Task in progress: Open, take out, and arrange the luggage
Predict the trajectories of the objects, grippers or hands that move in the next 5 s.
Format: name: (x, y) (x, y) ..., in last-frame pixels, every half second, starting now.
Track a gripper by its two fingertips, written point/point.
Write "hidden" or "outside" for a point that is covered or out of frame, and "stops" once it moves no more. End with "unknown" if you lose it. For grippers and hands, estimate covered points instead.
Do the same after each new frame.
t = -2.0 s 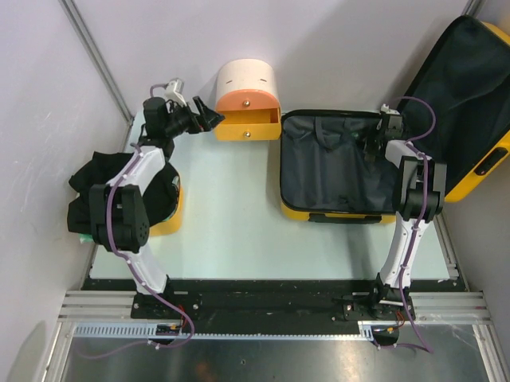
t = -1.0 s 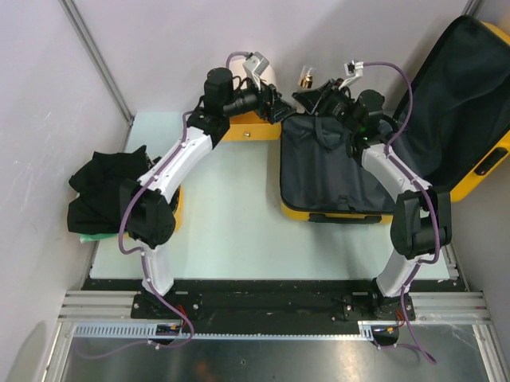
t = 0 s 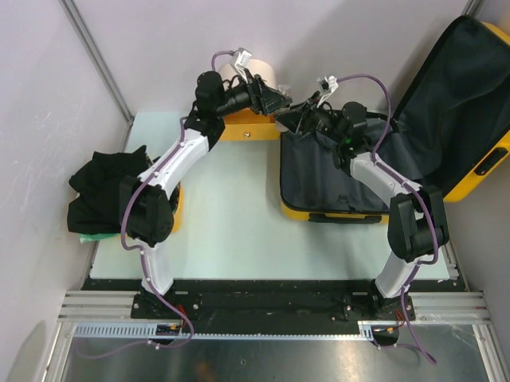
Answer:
frosted bottle with gold pump: (283, 111) (282, 112) (269, 105) hidden hidden hidden hidden hidden hidden hidden hidden
robot's left gripper: (282, 94)/(292, 99) (286, 103)/(290, 105) (260, 94)/(266, 99) (253, 108)/(257, 117) (252, 106)/(256, 121) (251, 111)/(254, 119) (241, 128)/(242, 130) (242, 119)/(243, 120) (239, 116)/(251, 124) (237, 107)/(249, 98) (241, 109)/(248, 99)
robot's right gripper: (275, 114)/(280, 110) (275, 116)/(280, 112) (297, 118)/(313, 106) (309, 123)/(326, 112) (309, 125)/(326, 113) (309, 125)/(326, 113) (310, 125)/(327, 114) (313, 124)/(330, 113) (316, 124)/(334, 114) (320, 123)/(339, 115) (321, 126)/(341, 118)

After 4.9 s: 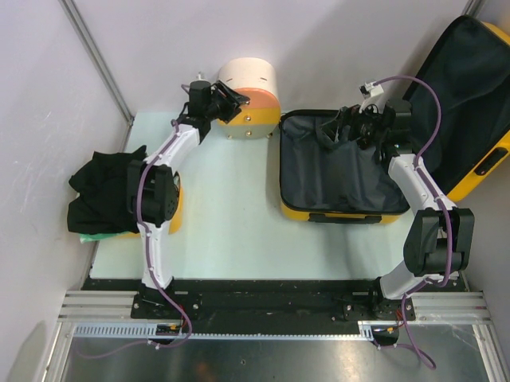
small black jar: (363, 142) (363, 142) (363, 142) (363, 142) (363, 142) (363, 142) (363, 142) (363, 142) (344, 139) (317, 134) (298, 141)
orange arched drawer: (248, 99) (248, 99) (249, 103) (248, 110) stops
robot's left gripper: (241, 109)/(248, 99) (244, 105)/(248, 99) (246, 109)/(247, 105) (246, 125)/(249, 119) (231, 136)/(243, 120) (216, 122)/(235, 120) (217, 109)/(236, 112) (218, 107)/(237, 111) (206, 99)/(226, 105) (214, 99)/(230, 108) (260, 123)/(268, 131)
robot's right gripper: (321, 126)/(341, 118) (322, 126)/(341, 119) (322, 127)/(342, 119) (334, 123)/(356, 116) (346, 139)/(370, 134) (356, 144)/(378, 136) (356, 141)/(374, 130) (358, 149)/(370, 141) (361, 151)/(366, 146) (335, 133)/(338, 124) (299, 146)/(297, 137)

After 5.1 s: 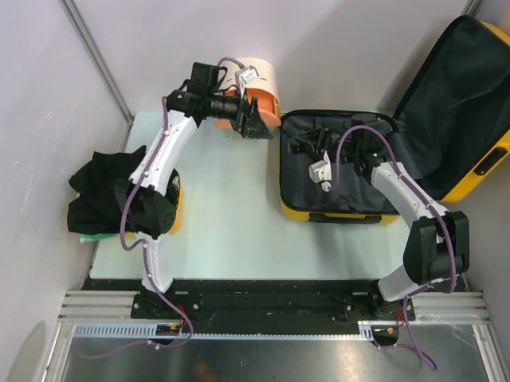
small black jar: (295, 146) (294, 167) (292, 173) (290, 171) (290, 171) (271, 153) (241, 101) (240, 97) (242, 104) stops
robot's left gripper: (264, 126)/(273, 136) (277, 153)/(283, 171) (285, 158)/(290, 172) (287, 166)/(293, 173) (290, 168)/(293, 172) (271, 151)/(276, 154) (237, 94)/(247, 96) (235, 92)/(246, 93) (238, 101)/(249, 102) (236, 99)/(254, 101) (239, 92)/(249, 94)
robot's right gripper: (297, 146)/(295, 138) (296, 169)/(294, 160) (293, 175)/(290, 165) (290, 172)/(287, 163) (290, 172)/(287, 164) (305, 156)/(300, 134) (326, 157)/(323, 134) (329, 156)/(327, 133) (329, 156)/(327, 133) (330, 155)/(328, 131) (331, 154)/(331, 129)

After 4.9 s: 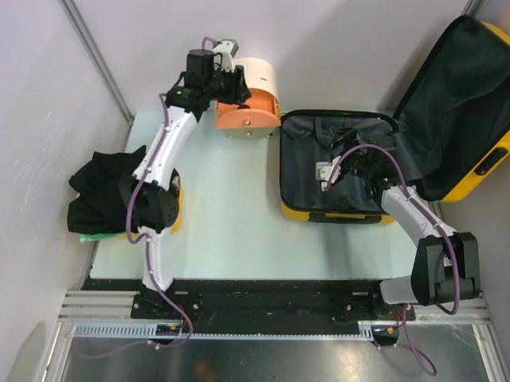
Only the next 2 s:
orange arched drawer: (248, 110) (248, 110) (249, 104) (249, 99) (249, 99)
robot's left gripper: (239, 92)/(250, 94) (246, 118)/(247, 118) (252, 105)/(253, 106) (252, 97)/(255, 98) (239, 102)/(261, 109)
robot's right gripper: (330, 154)/(330, 129) (339, 153)/(345, 127) (347, 153)/(357, 128) (347, 152)/(359, 128) (344, 141)/(364, 119)

